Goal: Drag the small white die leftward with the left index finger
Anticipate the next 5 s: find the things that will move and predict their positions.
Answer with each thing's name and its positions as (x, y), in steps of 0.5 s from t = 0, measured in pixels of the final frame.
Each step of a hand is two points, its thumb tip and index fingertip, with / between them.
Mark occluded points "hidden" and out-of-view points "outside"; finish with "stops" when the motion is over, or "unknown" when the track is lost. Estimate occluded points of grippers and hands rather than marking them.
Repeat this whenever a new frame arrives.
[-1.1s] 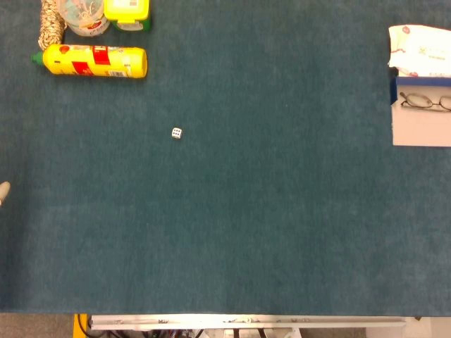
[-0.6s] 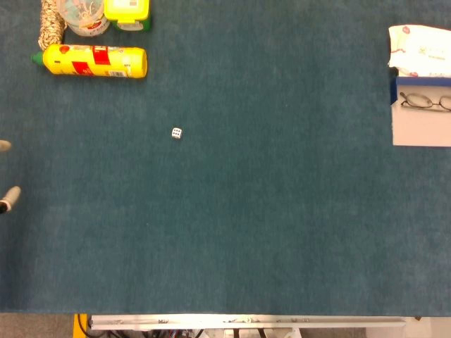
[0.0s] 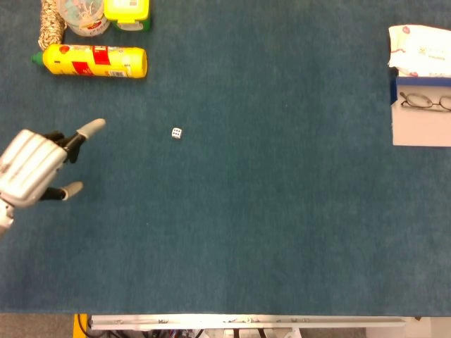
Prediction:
small white die: (177, 133) (177, 133) (177, 133) (177, 133) (177, 133) (177, 133) (177, 133) (173, 132) (166, 130) (159, 127) (155, 130)
silver five-fingered robot hand: (80, 185)/(104, 122) (106, 156)/(140, 130) (128, 149)/(163, 133) (149, 147)/(184, 134) (159, 146)/(190, 135) (168, 149)/(198, 138) (164, 144)/(190, 133) (158, 144)/(184, 133) (150, 142)/(175, 131) (143, 137)/(168, 125) (133, 135)/(156, 123)

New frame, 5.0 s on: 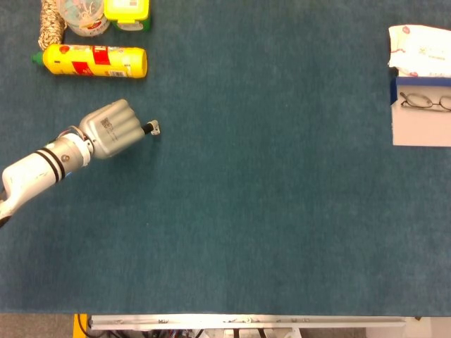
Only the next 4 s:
small white die: (155, 130) (155, 130) (155, 130) (152, 130) (146, 130) (140, 131) stops
silver five-fingered robot hand: (133, 135)/(156, 123) (142, 137)/(166, 125) (146, 139)/(169, 127) (140, 140)/(163, 127) (132, 140)/(155, 127) (125, 140)/(147, 127) (118, 141)/(143, 125) (101, 141)/(128, 115) (49, 139)/(64, 86)

